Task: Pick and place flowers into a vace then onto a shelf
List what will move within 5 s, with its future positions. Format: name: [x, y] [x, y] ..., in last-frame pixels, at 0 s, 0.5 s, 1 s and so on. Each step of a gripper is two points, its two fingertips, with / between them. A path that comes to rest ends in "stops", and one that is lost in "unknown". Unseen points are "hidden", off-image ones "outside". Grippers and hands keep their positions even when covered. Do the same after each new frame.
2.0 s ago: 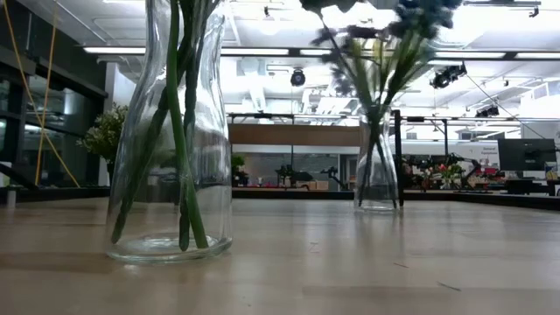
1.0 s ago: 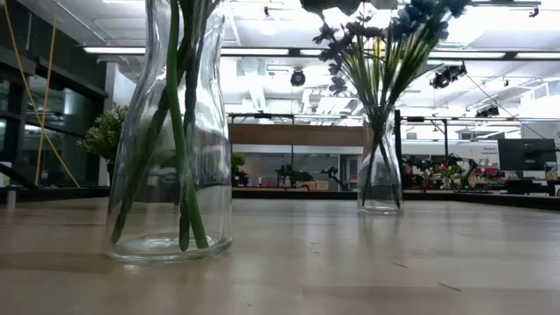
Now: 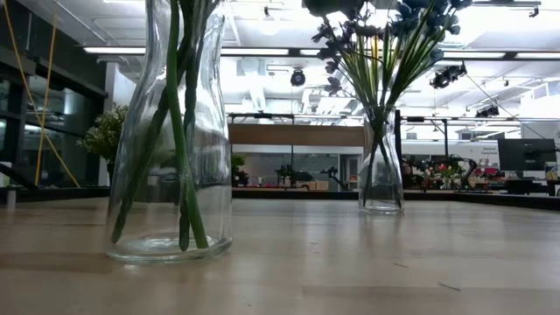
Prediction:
red tulip with broad green leaves: [348, 64] [347, 69] [346, 76] [345, 81] stops
robot's left gripper: [200, 22]/[211, 22] [200, 22]/[211, 22] [200, 22]/[211, 22] [200, 22]/[211, 22] [200, 22]/[211, 22] [200, 22]/[211, 22] [205, 8]/[215, 4] outside outside outside outside
robot's right gripper: [310, 11]/[309, 16] [314, 13]/[312, 21] [317, 14]/[315, 25] [321, 6]/[318, 18] outside outside outside outside outside outside outside

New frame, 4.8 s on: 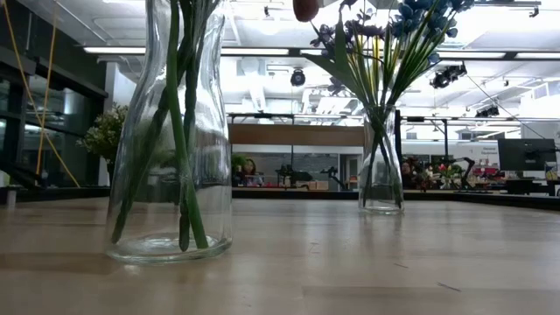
glass vase with red flowers: [172, 127] [172, 127] [172, 127] [172, 127] [172, 127] [174, 127] [176, 126] [190, 125] [193, 124] stops
robot's left gripper: outside outside outside outside [50, 13]/outside [117, 83]/outside [148, 75]/outside [192, 80]/outside [212, 107]/[257, 42] [219, 108]/[267, 40] [219, 107]/[267, 40]

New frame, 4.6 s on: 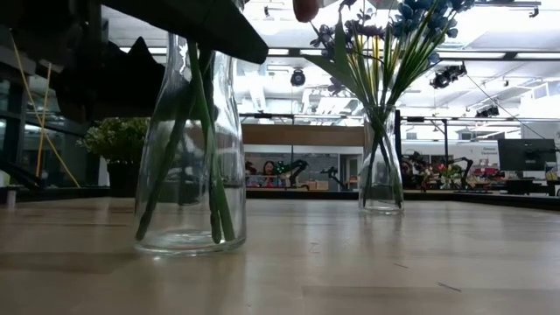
glass vase with red flowers: [193, 124] [195, 122] [197, 120] [199, 119] hidden hidden hidden hidden hidden [249, 4] [243, 16]
robot's left gripper: [220, 107]/[268, 37] [219, 105]/[267, 39] [219, 97]/[267, 37] [240, 97]/[269, 67] [247, 80]/[276, 48] outside outside outside outside outside [258, 20]/[269, 13]

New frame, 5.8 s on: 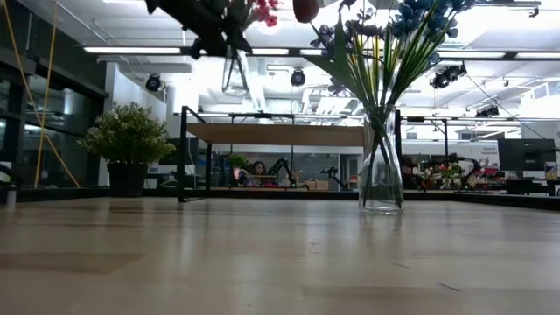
glass vase with red flowers: [236, 45] [235, 55] [234, 63] stops
robot's left gripper: [241, 59]/[252, 52] [240, 79]/[251, 72] [238, 88]/[248, 82] [234, 94]/[246, 88] [234, 95]/[246, 89] [235, 95]/[248, 87] [232, 101]/[250, 90] [233, 103]/[251, 91] [222, 93]/[239, 79] [202, 74]/[217, 55] [187, 18]/outside

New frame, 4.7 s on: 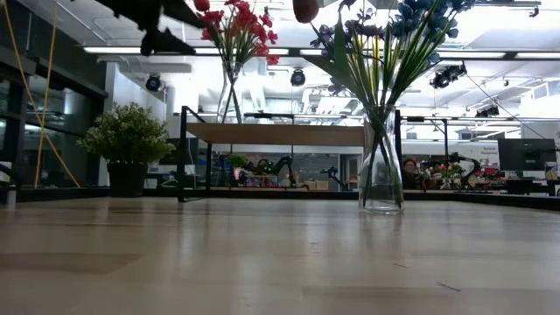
robot's left gripper: [195, 55]/[207, 30] outside outside outside outside outside outside outside outside outside outside
robot's right gripper: outside outside outside outside outside outside outside [511, 40]/[502, 54] [504, 79]/[498, 95] [467, 95]/[460, 113] [451, 111]/[446, 127]

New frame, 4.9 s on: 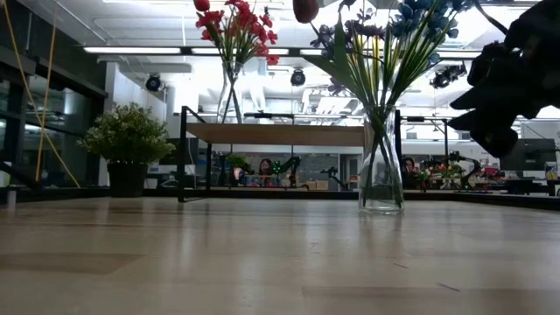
robot's right gripper: [454, 107]/[449, 124] [448, 126]/[443, 136] [444, 140]/[437, 147] [429, 137]/[422, 146] [415, 138]/[410, 149] [401, 138]/[399, 148] [392, 135]/[391, 147] [393, 135]/[391, 147] [401, 133]/[394, 149] stops

